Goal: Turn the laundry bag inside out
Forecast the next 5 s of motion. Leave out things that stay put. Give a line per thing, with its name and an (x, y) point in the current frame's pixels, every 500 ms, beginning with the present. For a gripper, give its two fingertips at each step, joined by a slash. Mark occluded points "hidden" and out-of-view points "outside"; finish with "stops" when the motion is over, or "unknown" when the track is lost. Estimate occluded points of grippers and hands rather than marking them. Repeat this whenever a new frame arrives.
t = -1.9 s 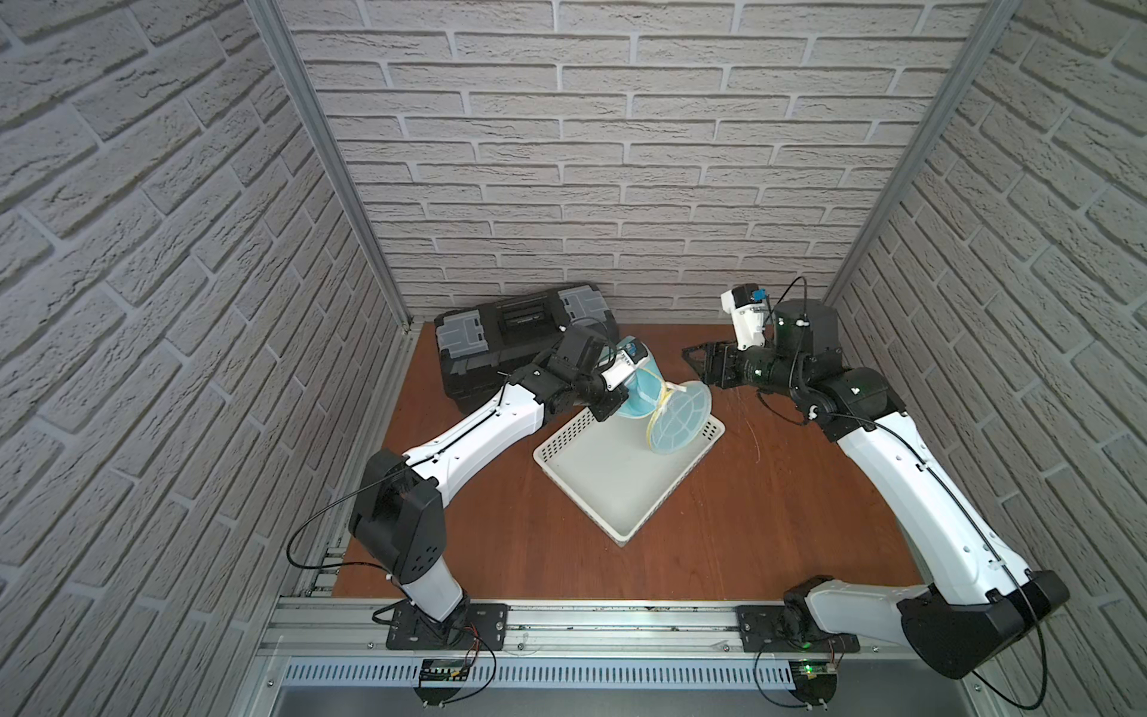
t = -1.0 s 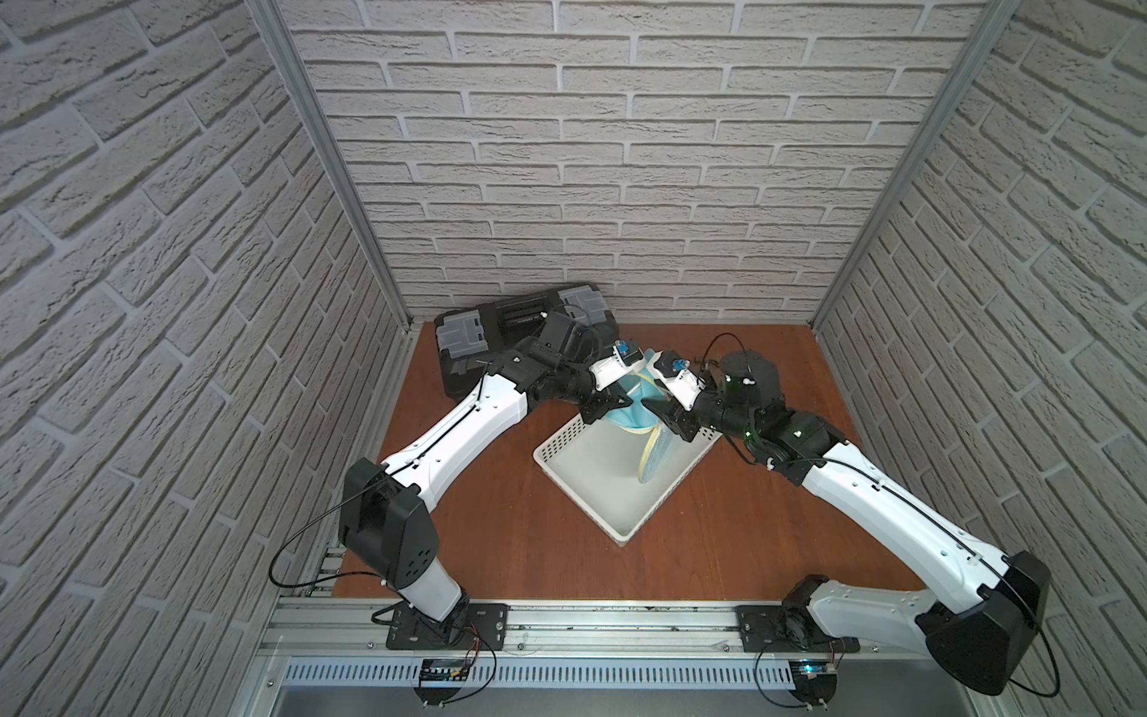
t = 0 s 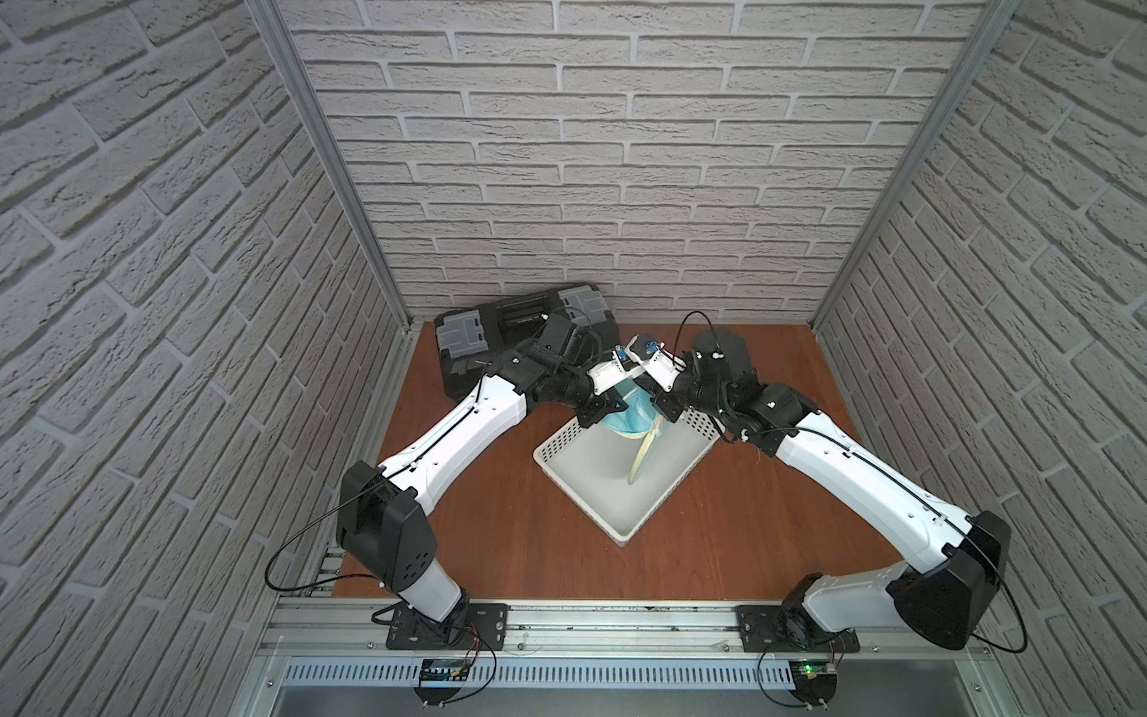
light blue mesh laundry bag: (636, 414) (639, 407) (643, 417) (639, 416) (637, 421) (636, 433) (637, 441) (649, 429) (657, 432) (654, 404) (651, 388)
robot's left gripper: (628, 405)/(629, 406) (629, 417)/(629, 419) (631, 423)/(632, 425) (632, 421)/(632, 422) (623, 425)/(623, 426) (625, 433)/(625, 434) (626, 435)/(626, 437) (631, 441)/(631, 442) (645, 446)/(644, 447) (640, 423)/(640, 424) (645, 403)/(645, 405)
robot's right gripper: (636, 380)/(643, 371) (673, 372)/(674, 372) (661, 402)/(662, 402) (698, 376)/(718, 380) (671, 407)/(686, 381) (659, 412)/(670, 386) (665, 399)/(669, 388) (681, 367)/(682, 366) (650, 390)/(651, 391) (726, 346)/(747, 356) (682, 383)/(697, 394)

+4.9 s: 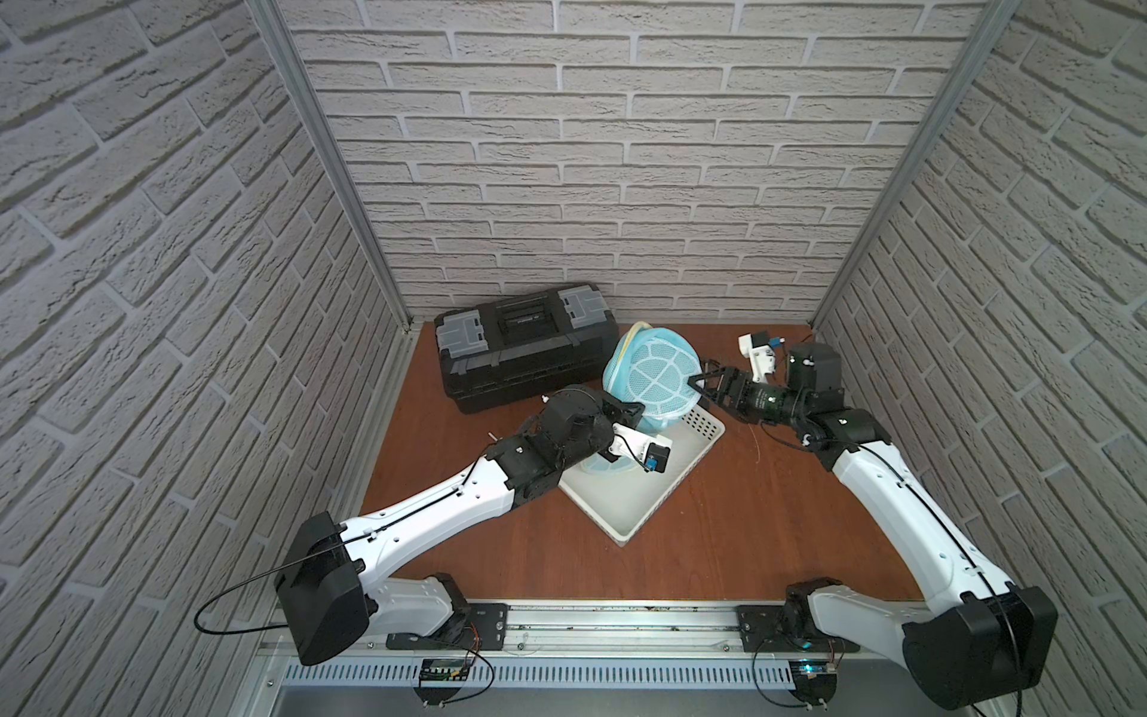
light blue mesh laundry bag: (651, 389) (652, 381) (654, 382) (656, 392) (655, 395) (653, 396) (650, 395) (651, 380) (649, 371) (657, 371) (665, 369)
robot's left gripper: (644, 406)/(644, 408) (651, 401)/(651, 402) (579, 327)/(616, 368) (576, 345)/(596, 341) (606, 360)/(621, 358) (607, 361)/(621, 360) (609, 360)/(609, 360) (584, 363)/(584, 363) (608, 363)/(608, 363) (566, 363)/(594, 355) (609, 361)/(621, 366)
robot's right gripper: (690, 381)/(706, 393) (677, 366)/(680, 370) (676, 362)/(678, 363) (676, 371)/(678, 372) (674, 373)/(675, 374) (673, 372)/(674, 372) (672, 371)/(673, 372) (674, 364)/(675, 365) (667, 351)/(668, 352) (680, 360)/(681, 361) (695, 347)/(696, 348)

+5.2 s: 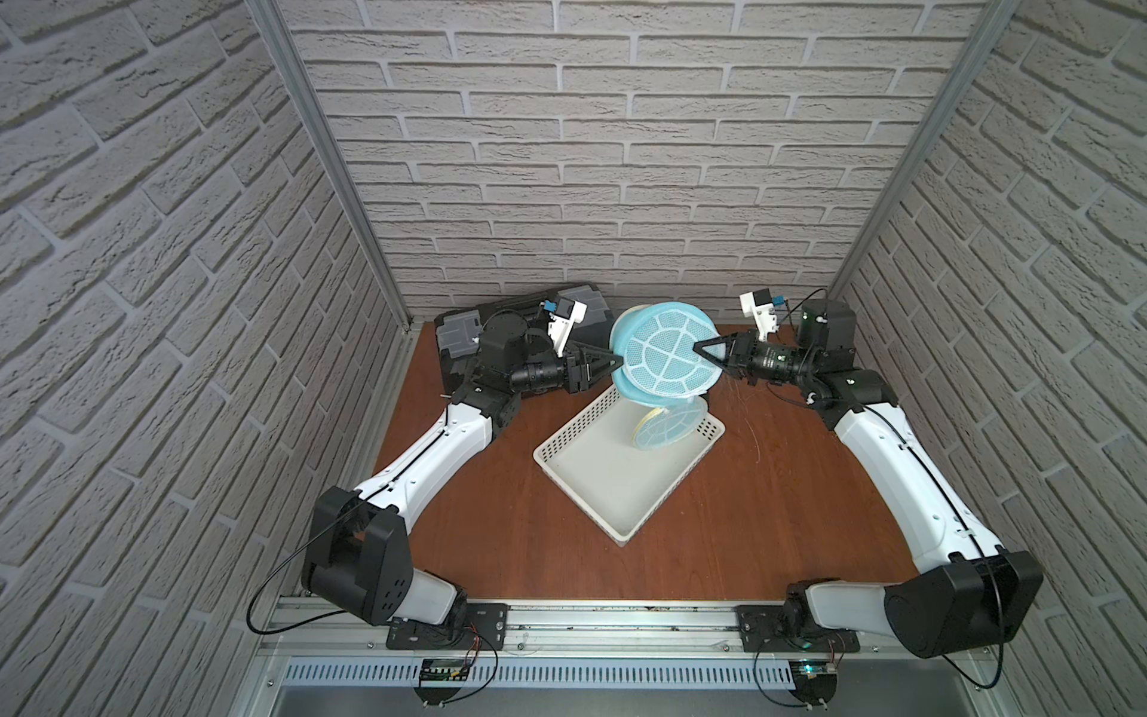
light blue mesh laundry bag: (667, 367) (668, 369) (669, 364) (664, 373) (656, 393) (662, 378) (649, 369) (634, 366) (636, 366) (643, 369) (645, 371)
robot's left gripper: (614, 357)/(622, 361) (618, 355)/(618, 355) (622, 353)/(622, 353) (606, 341)/(616, 338) (585, 364)/(605, 346) (612, 382)/(631, 357) (635, 351)/(635, 351) (615, 325)/(616, 324) (628, 349)/(628, 349) (633, 357)/(633, 357) (634, 358)/(634, 358)
robot's right gripper: (694, 348)/(695, 349) (692, 352)/(693, 353) (682, 346)/(683, 347) (676, 368)/(677, 369) (671, 370)/(672, 371) (679, 355)/(680, 357) (674, 349)/(680, 360) (699, 328)/(723, 326) (682, 314)/(688, 313) (695, 335)/(700, 337) (692, 321)/(704, 325)

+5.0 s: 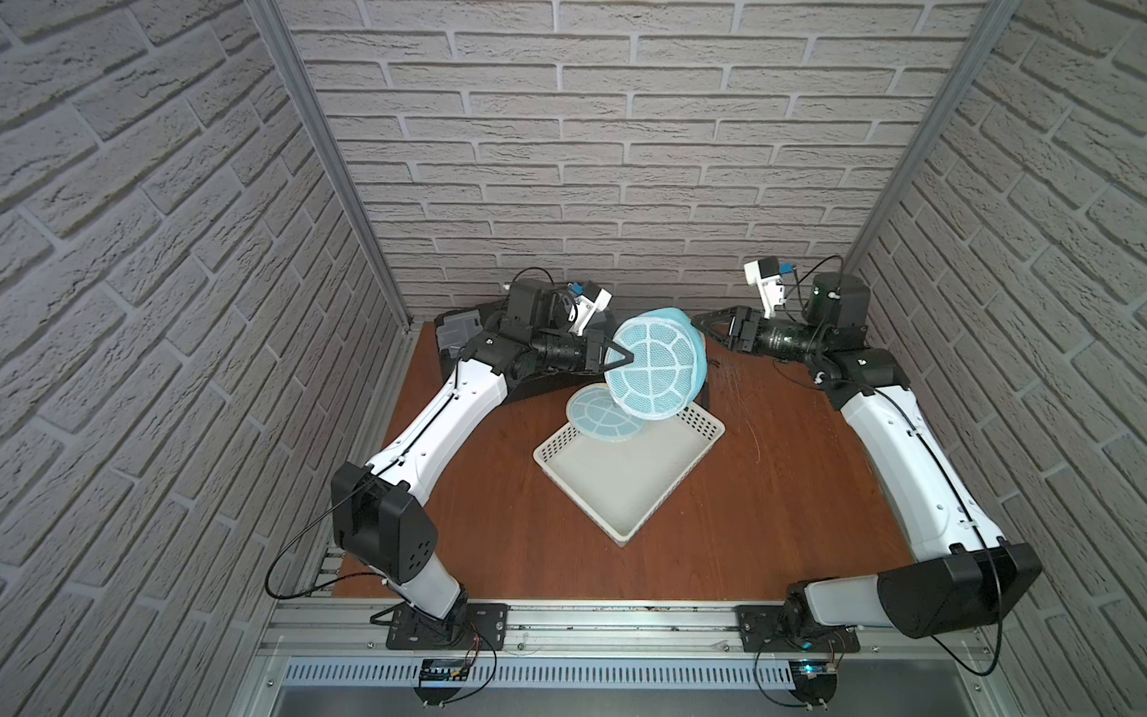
light blue mesh laundry bag: (645, 371) (648, 371) (647, 381) (621, 342) (599, 319) (591, 316) (583, 322) (573, 347) (562, 378) (557, 407) (554, 415)
white perforated plastic basket: (629, 454) (629, 454) (629, 454) (629, 454) (629, 454) (626, 454) (670, 450) (691, 443) (700, 437) stops
robot's left gripper: (634, 358)/(634, 358) (638, 360)/(639, 360) (645, 375)/(646, 376) (616, 344)/(616, 344) (579, 309)/(579, 309) (572, 310)/(572, 310) (568, 317)/(569, 317) (557, 318)/(558, 318) (538, 355)/(538, 354) (541, 373)/(541, 372) (542, 377)/(542, 376)
robot's right gripper: (692, 321)/(704, 325) (690, 328)/(691, 328) (686, 346)/(689, 353) (727, 358)/(749, 366) (680, 386)/(704, 380) (672, 406)/(681, 402) (724, 422)/(728, 420) (775, 419)/(788, 416) (685, 373)/(708, 361) (580, 413)/(588, 384) (561, 401)/(563, 390)

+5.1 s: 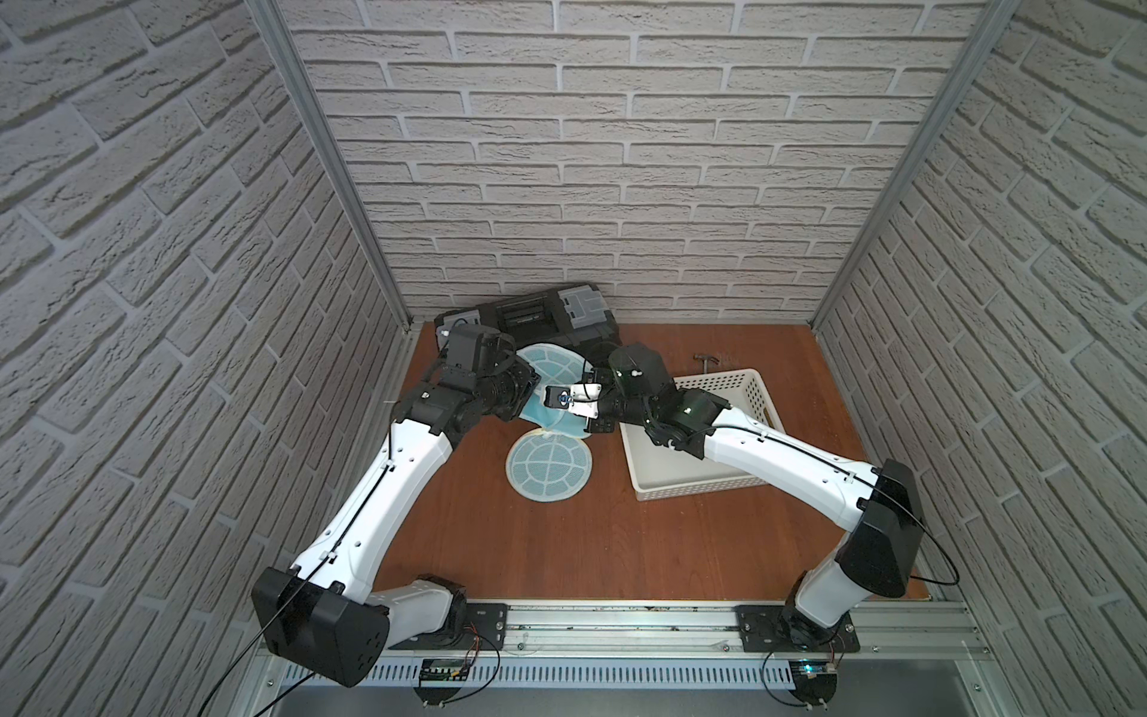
light blue mesh laundry bag: (554, 416) (561, 428) (613, 348) (596, 356) (587, 357) (580, 367) (572, 378) (573, 395) (556, 502) (567, 493) (570, 495)
robot's left gripper: (541, 377)/(541, 376) (475, 369)/(505, 340) (497, 358)/(542, 385) (540, 370)/(569, 356) (564, 381)/(583, 358) (567, 377)/(576, 366) (570, 370)/(570, 369) (571, 400)/(571, 401) (537, 512)/(537, 513) (555, 494)/(549, 513) (486, 420)/(534, 460)
robot's right gripper: (560, 398)/(561, 392) (584, 392)/(585, 389) (648, 326)/(650, 325) (641, 330)/(642, 330) (630, 332)/(632, 332) (614, 340)/(615, 341) (602, 357)/(608, 360) (655, 352)/(681, 350) (667, 384)/(693, 378) (636, 461)/(652, 436) (621, 477)/(629, 444)

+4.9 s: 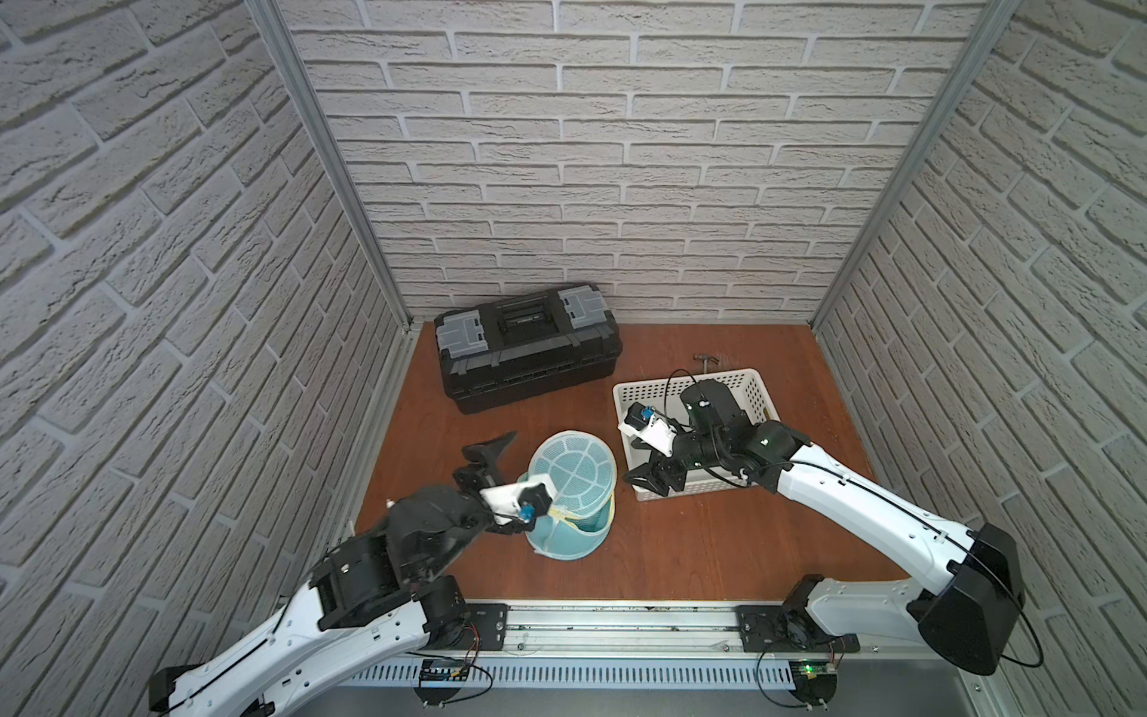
light blue mesh laundry bag: (570, 495) (570, 495) (570, 494) (571, 494) (572, 493) (553, 466) (566, 462) (570, 462) (574, 442) (577, 405) (586, 392)
robot's left gripper: (520, 433)/(548, 482) (503, 497)/(545, 480) (523, 522)/(544, 481) (533, 515)/(547, 486) (543, 504)/(549, 492) (538, 451)/(539, 451) (558, 445)/(559, 444) (565, 445)/(565, 445) (567, 423)/(567, 423) (565, 389)/(565, 389) (575, 380)/(575, 380)
robot's right gripper: (624, 479)/(633, 447) (609, 493)/(613, 457) (614, 491)/(617, 454) (614, 493)/(618, 456) (615, 490)/(619, 455) (615, 484)/(621, 450) (617, 480)/(624, 447) (611, 482)/(618, 450) (598, 497)/(601, 487) (603, 475)/(604, 474) (608, 456)/(610, 453)

